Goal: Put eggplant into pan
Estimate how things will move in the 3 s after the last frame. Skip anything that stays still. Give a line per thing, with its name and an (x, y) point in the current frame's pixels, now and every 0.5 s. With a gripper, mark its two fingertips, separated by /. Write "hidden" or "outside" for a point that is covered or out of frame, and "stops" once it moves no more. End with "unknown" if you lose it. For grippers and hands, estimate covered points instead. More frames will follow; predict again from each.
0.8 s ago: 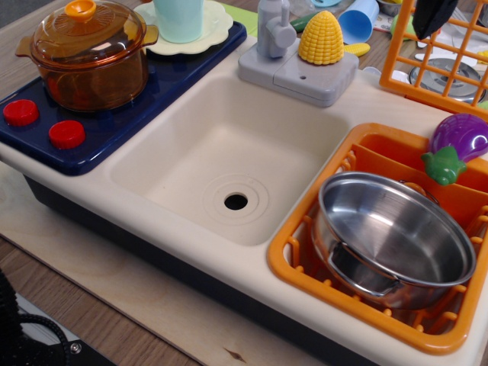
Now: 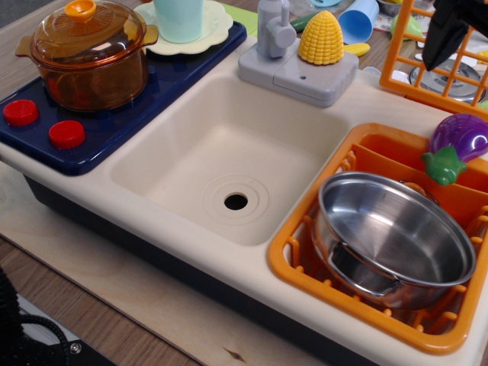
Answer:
purple toy eggplant: (457, 146) (457, 146) (456, 146) (446, 137) (430, 130) (407, 146) (387, 185)
black robot gripper: (427, 68)/(486, 102) (415, 101)/(478, 138) (403, 135)/(467, 175) (398, 147)/(453, 182) (389, 147)/(436, 177) (363, 164)/(416, 197) (339, 204)/(397, 241)

